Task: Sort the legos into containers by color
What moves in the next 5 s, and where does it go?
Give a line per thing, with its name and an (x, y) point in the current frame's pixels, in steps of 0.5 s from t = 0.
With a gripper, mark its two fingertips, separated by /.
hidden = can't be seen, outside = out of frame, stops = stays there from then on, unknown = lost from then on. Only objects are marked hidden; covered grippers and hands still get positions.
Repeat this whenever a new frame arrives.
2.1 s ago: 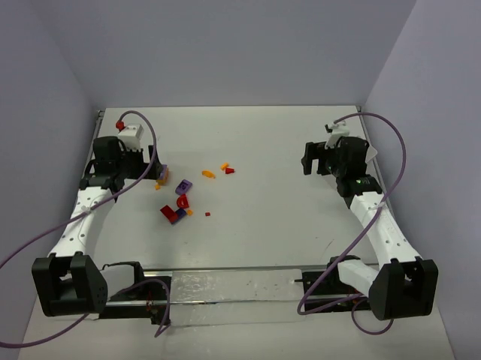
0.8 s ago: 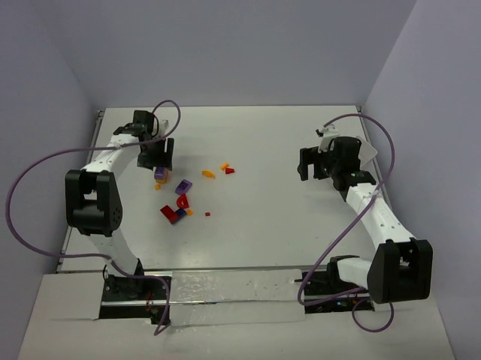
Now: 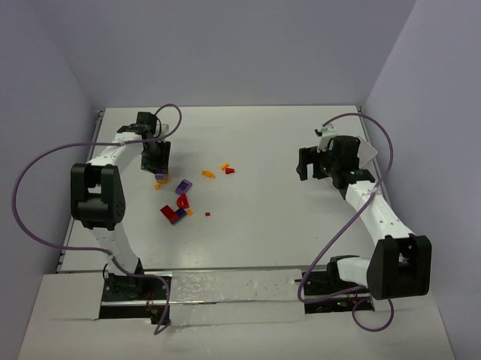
purple rounded lego brick: (161, 172) (160, 172) (169, 169) (184, 165) (198, 160) (205, 172) (208, 175) (209, 179) (209, 182) (208, 186) (207, 186)
orange printed oval lego brick: (162, 178) (161, 177) (172, 174) (190, 169) (207, 165) (215, 176) (217, 180) (217, 184) (218, 187) (217, 191) (218, 192)
robot's left gripper: (156, 173)/(167, 173) (155, 172)/(164, 173) (155, 174)/(163, 174) (170, 152)/(177, 153) (197, 160)/(199, 165) (206, 174)/(207, 180) (209, 177)/(209, 183) (210, 180)/(210, 187) stops
robot's right gripper: (297, 169)/(320, 164) (297, 169)/(320, 164) (296, 169)/(319, 164) (275, 159)/(293, 150) (235, 166)/(240, 153) (222, 182)/(226, 171) (220, 190)/(222, 176) (221, 186)/(221, 177) (218, 187)/(219, 180) (217, 191)/(218, 183) (217, 191)/(218, 183)

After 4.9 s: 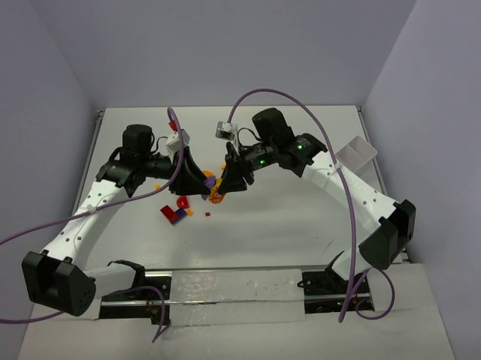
purple rounded lego brick: (208, 187) (200, 179) (189, 164) (183, 159) (183, 159) (181, 162) (178, 166) (178, 166) (185, 168) (198, 176) (204, 193)
orange printed oval lego brick: (217, 191) (223, 196) (278, 169) (349, 137) (363, 140) (367, 143) (368, 142) hidden hidden hidden hidden
robot's left gripper: (212, 184)/(211, 191) (208, 179)/(207, 186) (190, 159)/(193, 164) (181, 157)/(187, 161) (182, 159)/(187, 162) (180, 159)/(186, 162) (176, 166)/(182, 168) (176, 166)/(182, 168) (184, 165)/(189, 168) (207, 179)/(207, 185) (210, 193)/(208, 199)
robot's right gripper: (218, 191)/(218, 183) (221, 194)/(222, 186) (281, 166)/(286, 160) (355, 136)/(363, 130) (360, 140)/(368, 135) (363, 142)/(371, 137) (364, 141)/(371, 136) (359, 150)/(369, 142) (351, 138)/(365, 129) (258, 152)/(265, 140) (231, 183)/(233, 170)

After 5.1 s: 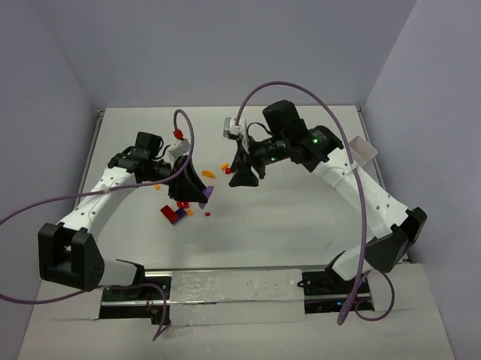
purple rounded lego brick: (205, 196) (211, 213) (212, 217) (212, 220) (211, 222) (210, 225) (233, 222) (307, 178) (344, 157) (351, 156) (351, 157)
robot's left gripper: (210, 194)/(208, 200) (216, 212)/(213, 218) (218, 215)/(214, 221) (219, 218)/(215, 224) (219, 218)/(215, 224) (221, 216)/(213, 228) (206, 190)/(199, 207) (164, 159)/(169, 169) (152, 143)/(172, 150) (142, 140)/(167, 143) (145, 148)/(170, 153)
robot's right gripper: (229, 184)/(229, 170) (223, 208)/(216, 188) (222, 222)/(213, 205) (221, 224)/(213, 211) (219, 222)/(213, 212) (216, 223)/(212, 217) (236, 226)/(234, 221) (318, 179)/(320, 175) (349, 155)/(352, 152) (355, 155)/(359, 152) (353, 158)/(361, 152)

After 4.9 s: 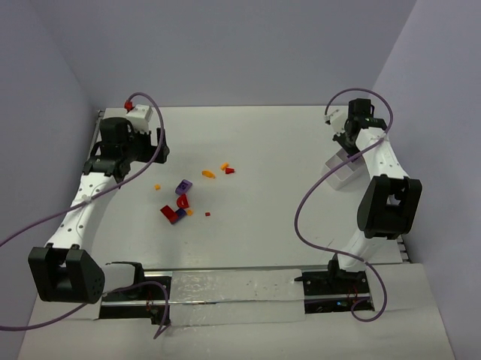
purple rectangular lego brick: (183, 187) (183, 187) (183, 188) (186, 183) (198, 167) (216, 178) (221, 183) (222, 185) (233, 180) (297, 158) (337, 152)
robot's left gripper: (144, 146)/(168, 150) (159, 166)/(179, 173) (177, 184)/(192, 191) (181, 186)/(187, 189) (193, 170)/(199, 174) (215, 180)/(218, 186) (218, 181)/(222, 187) (219, 183)/(222, 189) (212, 176)/(225, 193) (203, 173)/(217, 190) (200, 172)/(216, 186)
robot's right gripper: (355, 157)/(359, 154) (346, 160)/(362, 148) (300, 149)/(321, 134) (281, 148)/(302, 138) (254, 154)/(269, 154) (225, 167)/(234, 169) (216, 179)/(223, 181) (216, 182)/(220, 183) (228, 178)/(230, 179) (295, 154)/(299, 153) (340, 150)/(345, 147)

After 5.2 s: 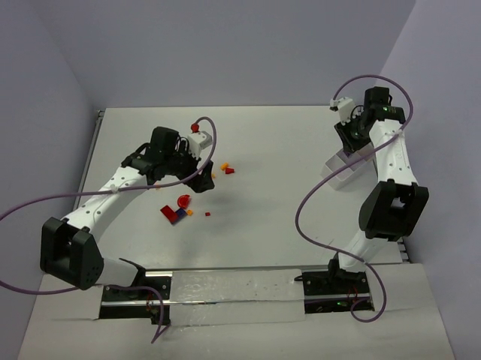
purple rectangular lego brick: (349, 151) (353, 151) (346, 160) (348, 164) (348, 164) (348, 164) (348, 164) (348, 164) hidden hidden hidden
orange curved lego piece: (208, 174) (208, 174) (208, 174) (208, 174) (208, 174) (208, 174) (209, 174) (212, 174) (223, 158) (229, 156) (234, 155)
robot's left gripper: (198, 172)/(214, 186) (188, 169)/(206, 179) (181, 163)/(200, 172) (194, 164)/(206, 174) (205, 158)/(207, 172) (205, 166)/(205, 174) (205, 172)/(205, 175) (208, 171)/(208, 171) (221, 156)/(221, 156) (227, 155)/(227, 155) (228, 155)/(229, 155)
robot's right gripper: (345, 150)/(351, 147) (349, 149)/(354, 145) (346, 153)/(357, 145) (334, 151)/(353, 138) (313, 146)/(332, 133) (304, 149)/(322, 136) (296, 152)/(313, 139) (282, 161)/(298, 151) (246, 164)/(259, 157) (231, 160)/(242, 152) (234, 158)/(236, 157)

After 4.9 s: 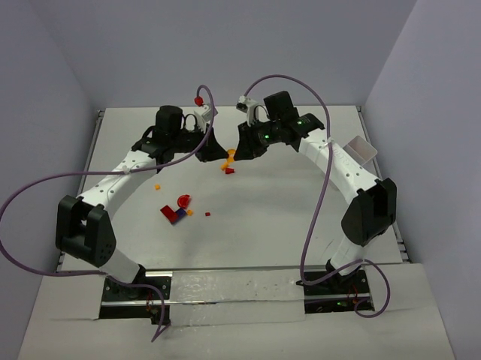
orange curved lego piece: (231, 155) (261, 153) (358, 142) (366, 150) (365, 155) hidden hidden hidden hidden hidden hidden
robot's left gripper: (229, 155)/(229, 155) (218, 146)/(231, 157) (212, 135)/(228, 148) (211, 138)/(227, 151) (210, 139)/(226, 152) (158, 134)/(178, 132) (149, 131)/(169, 131) (150, 131)/(170, 131) (151, 132)/(170, 132) (151, 134)/(171, 135) (155, 138)/(175, 143)
robot's right gripper: (234, 158)/(237, 156) (268, 151)/(270, 150) (365, 144)/(367, 142) (369, 150)/(370, 148) (364, 147)/(372, 141) (257, 142)/(272, 133) (219, 169)/(232, 160) (217, 165)/(228, 157) (220, 169)/(228, 163) (222, 168)/(228, 163) (326, 109)/(335, 106)

